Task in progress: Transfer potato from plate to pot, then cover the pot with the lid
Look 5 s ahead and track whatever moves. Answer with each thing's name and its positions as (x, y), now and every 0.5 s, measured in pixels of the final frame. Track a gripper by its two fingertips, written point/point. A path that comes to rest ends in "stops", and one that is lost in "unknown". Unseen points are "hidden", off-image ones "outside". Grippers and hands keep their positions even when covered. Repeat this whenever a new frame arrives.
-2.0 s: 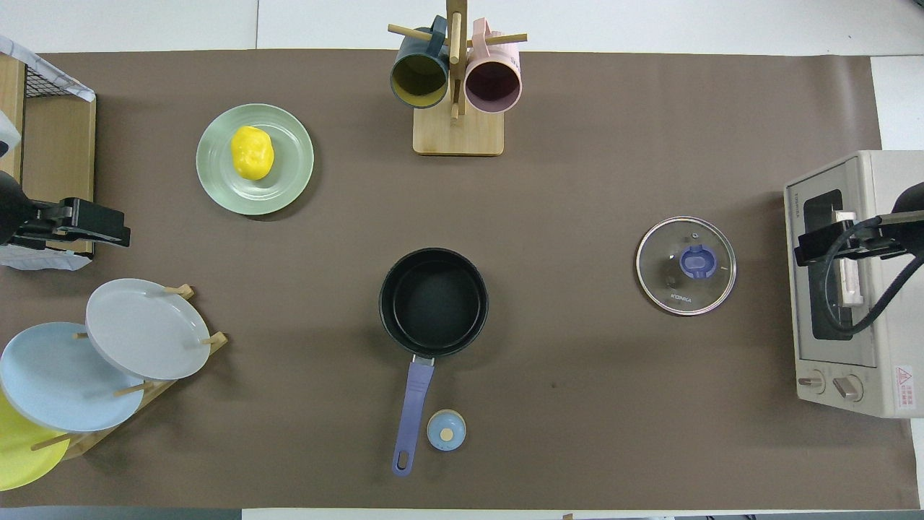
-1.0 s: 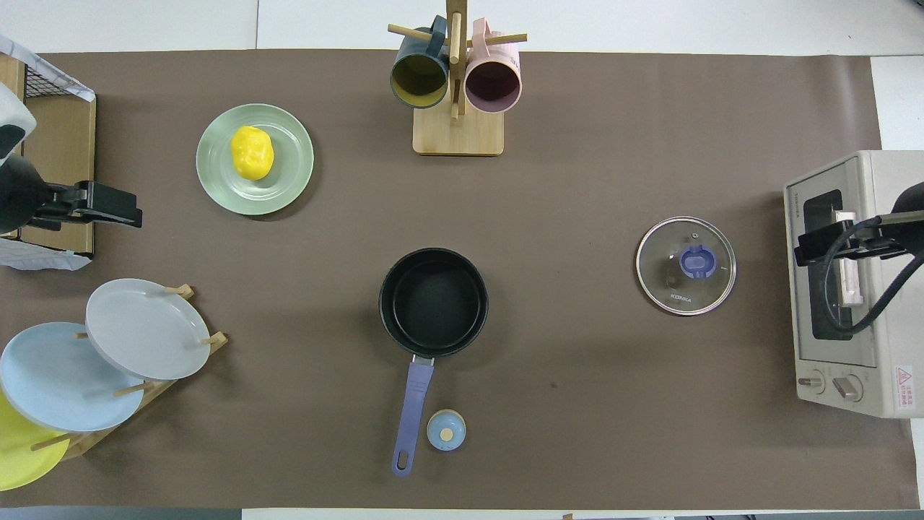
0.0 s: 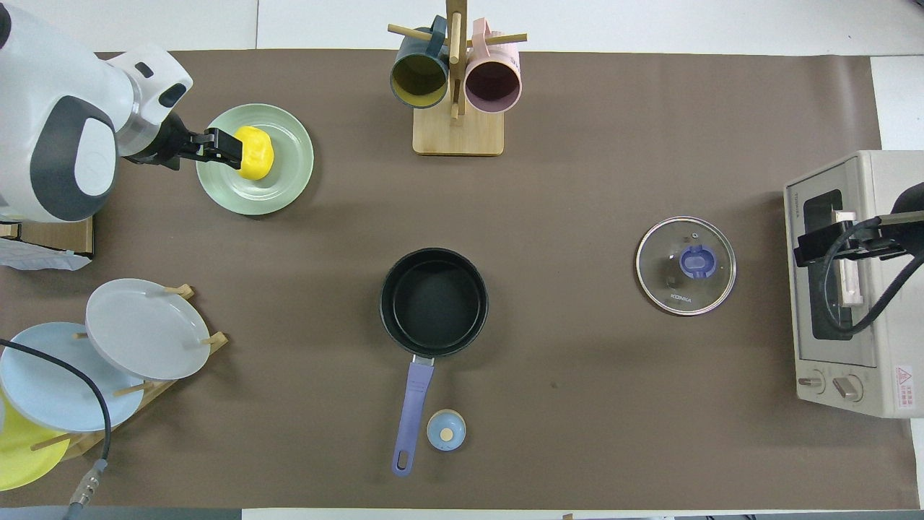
yellow potato: (253, 152) (253, 152) (253, 152) (253, 152) (249, 150) (245, 157) (279, 217) (404, 284) (425, 303) (429, 311) (430, 317)
glass lid with blue knob: (686, 266) (686, 266) (686, 266) (686, 266) (686, 266) (686, 266) (686, 266) (686, 266) (684, 262) (676, 237) (669, 228)
robot's left gripper: (258, 153)/(204, 154) (266, 153)/(214, 149) (267, 144)/(215, 140) (272, 149)/(221, 145) (266, 149)/(231, 146) (250, 142)/(212, 141) (304, 211)/(258, 214) (430, 275)/(389, 278) (442, 289)/(404, 291) (445, 301)/(408, 302) (450, 306)/(414, 306)
robot's right gripper: (875, 252)/(797, 259) (859, 233)/(783, 241) (794, 211)/(727, 221) (754, 212)/(696, 220) (731, 237)/(677, 245) (721, 258)/(670, 266) (719, 257)/(671, 266) (716, 260)/(672, 268) (711, 257)/(676, 265) (711, 227)/(673, 237) (707, 214)/(667, 226)

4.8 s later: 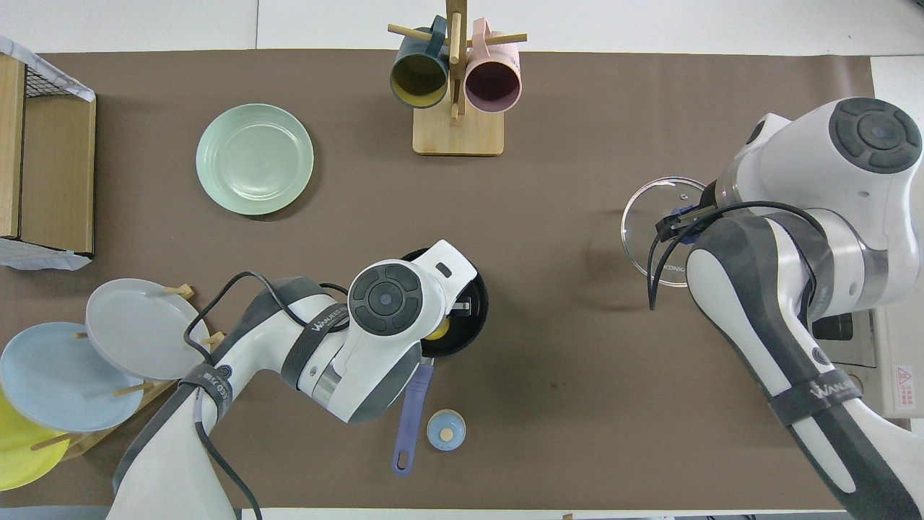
glass lid with blue knob: (674, 231) (663, 226) (617, 234) (512, 265) hidden hidden hidden hidden hidden hidden hidden
robot's left gripper: (450, 306)/(414, 306) (455, 305)/(408, 305) (425, 274)/(368, 276) (252, 213)/(183, 216) (155, 233)/(81, 232) (130, 248)/(50, 247) stops
robot's right gripper: (705, 219)/(666, 230) (698, 214)/(657, 224) (654, 224)/(613, 232) (547, 254)/(503, 256) (442, 292)/(401, 293) (450, 287)/(410, 287) (453, 294)/(413, 293) (453, 295)/(413, 294) (451, 299)/(412, 296) stops

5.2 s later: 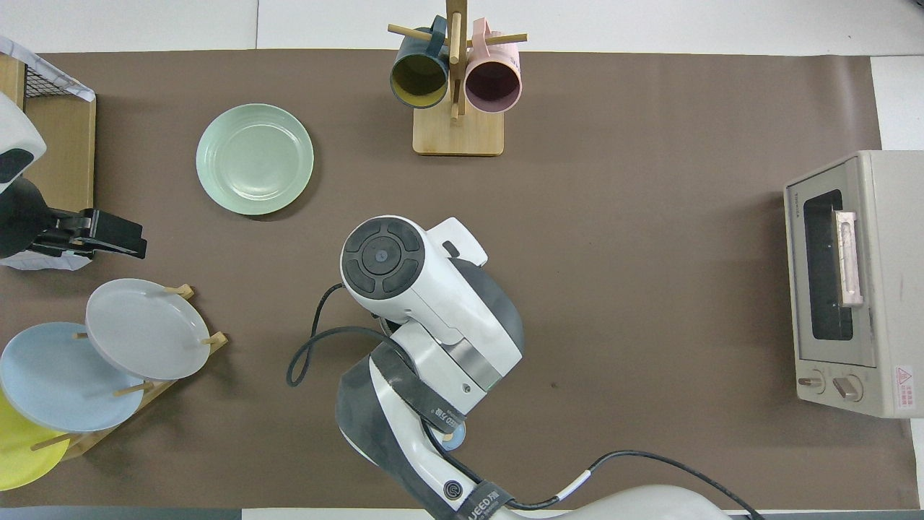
robot's right gripper: (450, 305)/(411, 301) (454, 306)/(409, 301) (481, 278)/(422, 270) (646, 231)/(574, 228) (806, 231)/(725, 234) (850, 234)/(768, 242) (860, 242)/(777, 249) (888, 243)/(805, 246) stops

